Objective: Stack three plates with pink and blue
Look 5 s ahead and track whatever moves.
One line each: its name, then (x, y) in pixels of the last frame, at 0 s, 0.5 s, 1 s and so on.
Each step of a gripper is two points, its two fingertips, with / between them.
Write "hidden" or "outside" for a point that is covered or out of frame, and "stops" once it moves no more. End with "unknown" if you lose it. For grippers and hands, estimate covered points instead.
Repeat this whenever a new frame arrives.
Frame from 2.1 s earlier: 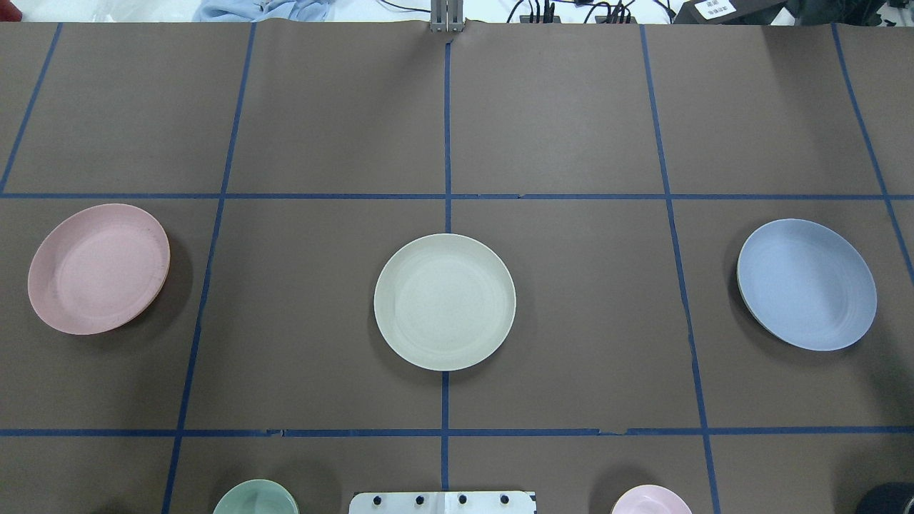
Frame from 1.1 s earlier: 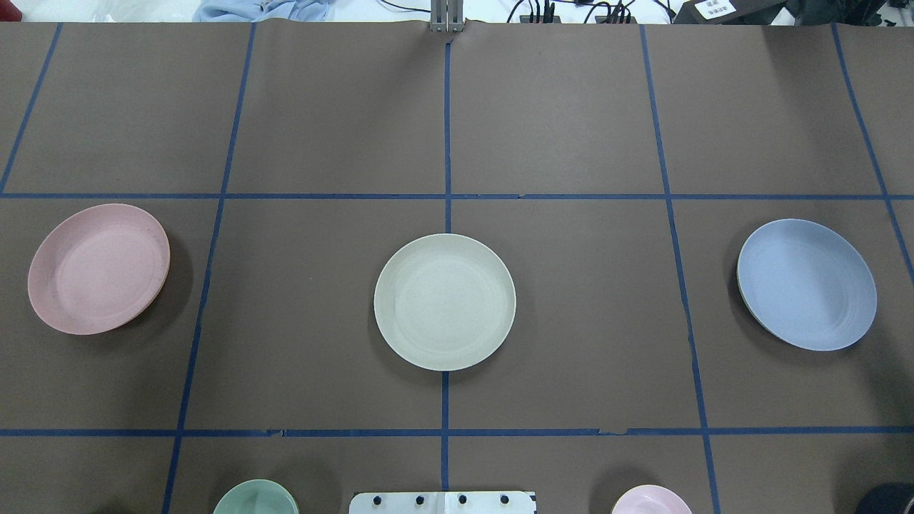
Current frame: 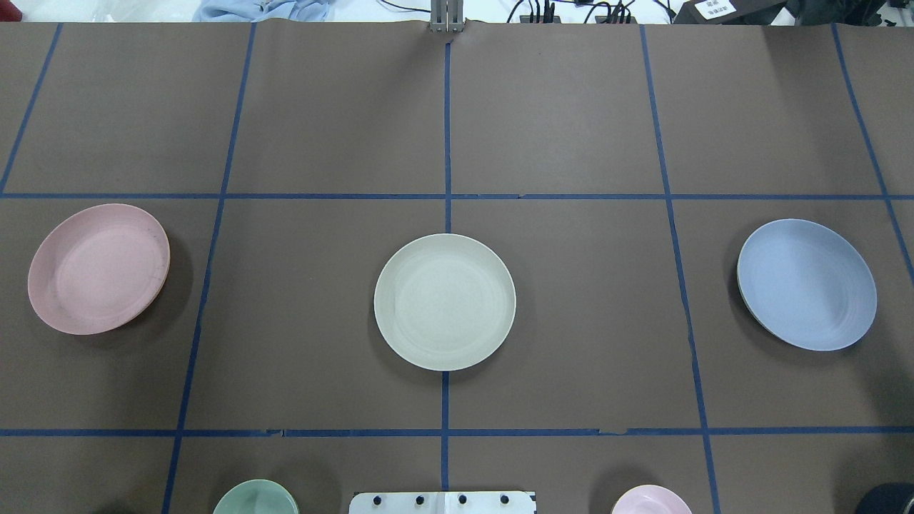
pink plate: (99, 268) (99, 268) (99, 268) (99, 268) (99, 268) (99, 268) (105, 273) (140, 279) (224, 271) (308, 263) (365, 276)
robot's left gripper: outside outside outside/(18, 263) outside/(29, 264) (8, 258)/(47, 268) (23, 265)/(54, 272) (40, 272)/(46, 273) (61, 262)/(63, 262) (98, 248)/(101, 248) (220, 258)/(223, 257) (326, 304)/(328, 303)

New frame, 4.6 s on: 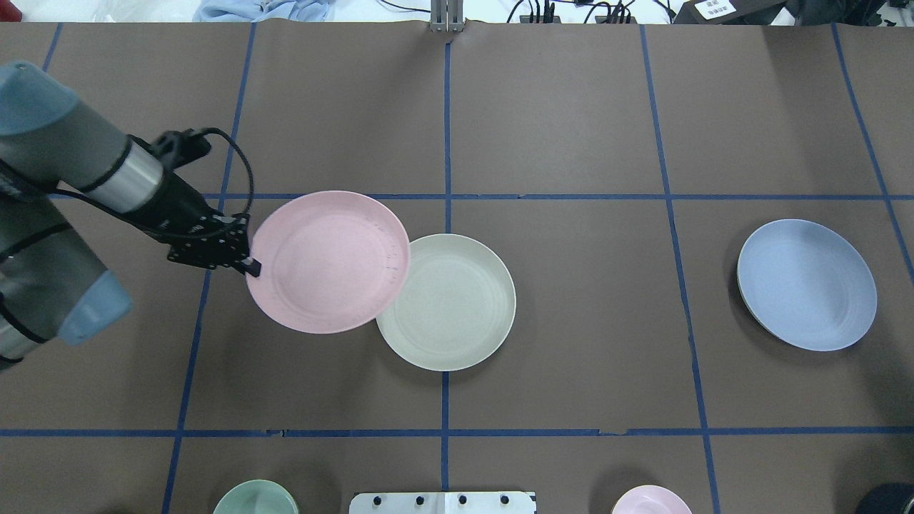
pink plate: (328, 261) (377, 281) (425, 301) (441, 300) stops
robot's left gripper: (256, 270)/(258, 269) (336, 311)/(338, 311) (361, 314)/(363, 313) (370, 307)/(372, 306) (376, 307)/(379, 306) (377, 306)/(384, 304) (370, 298)/(397, 292) (328, 256)/(355, 248) (294, 225)/(321, 218) stops
robot's right gripper: outside outside outside outside outside outside (913, 259)/outside (847, 268)/(898, 271) (838, 288)/(885, 294) (839, 290)/(885, 297) (844, 293)/(869, 297)

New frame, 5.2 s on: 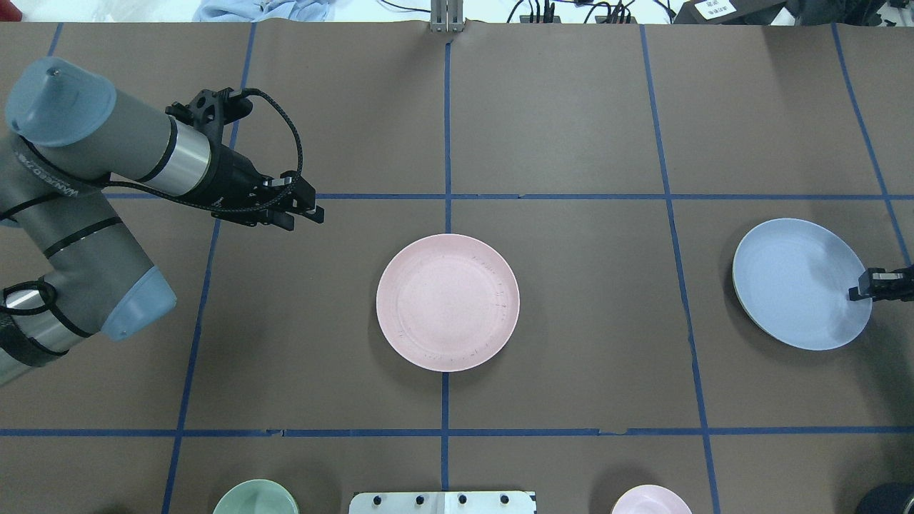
blue plate: (801, 284) (777, 276) (704, 217) (580, 215) (484, 232) (446, 272) (443, 282) (444, 293) (447, 299) stops
robot's left gripper: (293, 223)/(320, 216) (292, 222)/(320, 215) (283, 217)/(310, 211) (240, 216)/(267, 214) (233, 219)/(259, 217) (233, 219)/(260, 217) (233, 220)/(259, 218) (232, 220)/(259, 218) (233, 220)/(259, 218) (201, 209)/(227, 211) (89, 197)/(114, 207)
robot's right gripper: (849, 294)/(862, 296) (837, 287)/(840, 288) (765, 233)/(767, 234) (643, 209)/(646, 210) (536, 260)/(539, 261) (510, 293)/(513, 294) (507, 302)/(510, 303) (506, 303)/(510, 305) (496, 292)/(536, 310) (571, 262)/(618, 283) (719, 252)/(768, 262)

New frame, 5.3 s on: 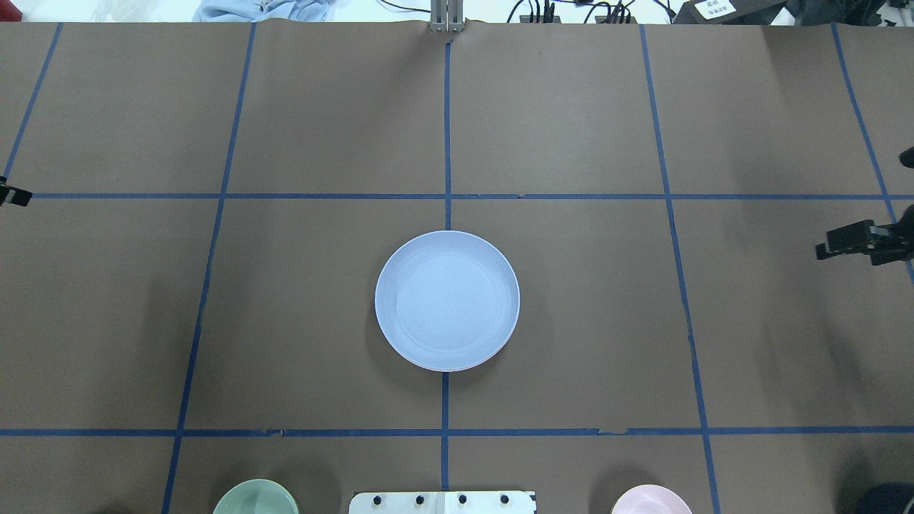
robot's left gripper: (4, 186)/(28, 200) outside outside outside outside outside outside outside outside outside outside
robot's right gripper: (820, 255)/(870, 260) (908, 269)/outside outside outside outside outside stops

